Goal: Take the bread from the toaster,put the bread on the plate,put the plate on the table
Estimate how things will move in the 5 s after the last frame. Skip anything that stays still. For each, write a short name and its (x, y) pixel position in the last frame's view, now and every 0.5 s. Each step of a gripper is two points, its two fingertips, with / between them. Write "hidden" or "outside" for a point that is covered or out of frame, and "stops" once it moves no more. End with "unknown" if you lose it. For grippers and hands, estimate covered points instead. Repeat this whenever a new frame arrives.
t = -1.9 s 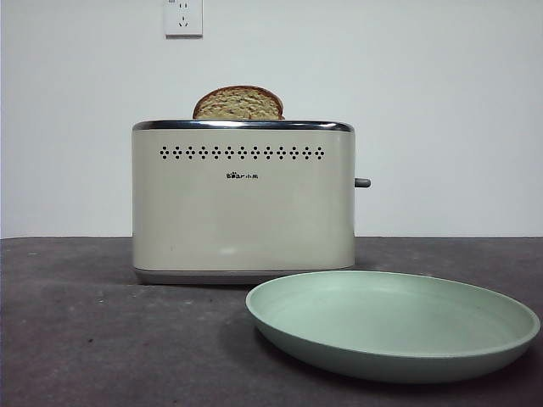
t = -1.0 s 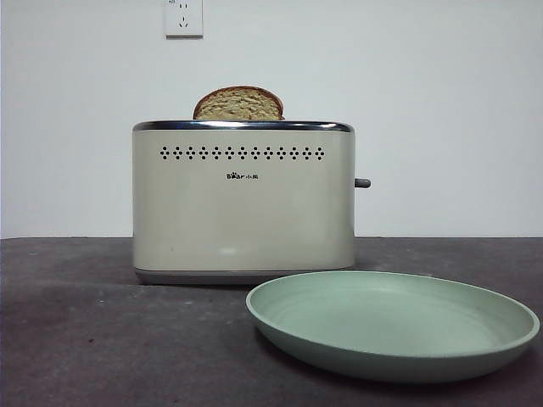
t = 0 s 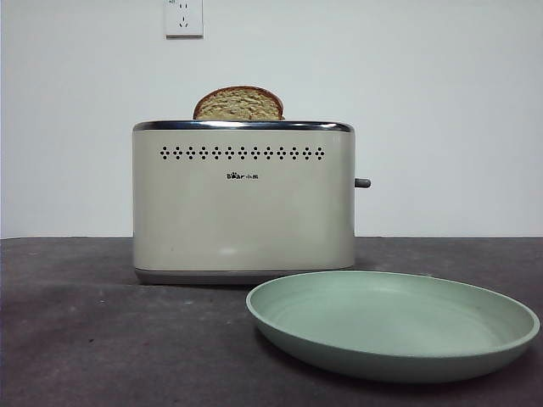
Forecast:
slice of bread: (239, 140) (239, 140) (239, 140) (239, 140) (239, 140) (239, 141) (240, 128) (230, 25) hidden hidden hidden
left gripper: outside outside (97, 12)/(124, 6) (162, 50)/(193, 35) (209, 97)/(240, 84) (229, 104)/(239, 103) (232, 98)/(238, 100) outside outside outside outside
right gripper: outside outside outside outside outside outside outside outside (499, 143)/(538, 165) (470, 247)/(512, 265) (465, 305)/(477, 310)

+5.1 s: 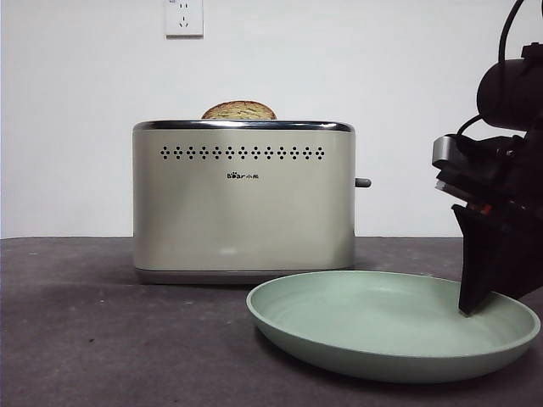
slice of bread: hidden hidden hidden (226, 157) (224, 148) (228, 200) (244, 291) (249, 326) stops
light green plate: (393, 325) (367, 310) (293, 200) (229, 189) (210, 176) (216, 217) (236, 298) (245, 331) stops
left gripper: outside outside outside (193, 109)/(204, 91) (187, 100)/(215, 66) outside outside outside outside outside outside
right gripper: (464, 312)/(473, 315) (442, 276)/(451, 278) (384, 177)/(392, 180) (343, 155)/(352, 160) (332, 148)/(341, 154) (333, 183)/(341, 187) (339, 261)/(348, 264) (340, 302)/(361, 309) (347, 232)/(384, 247) (379, 65)/(407, 85) outside

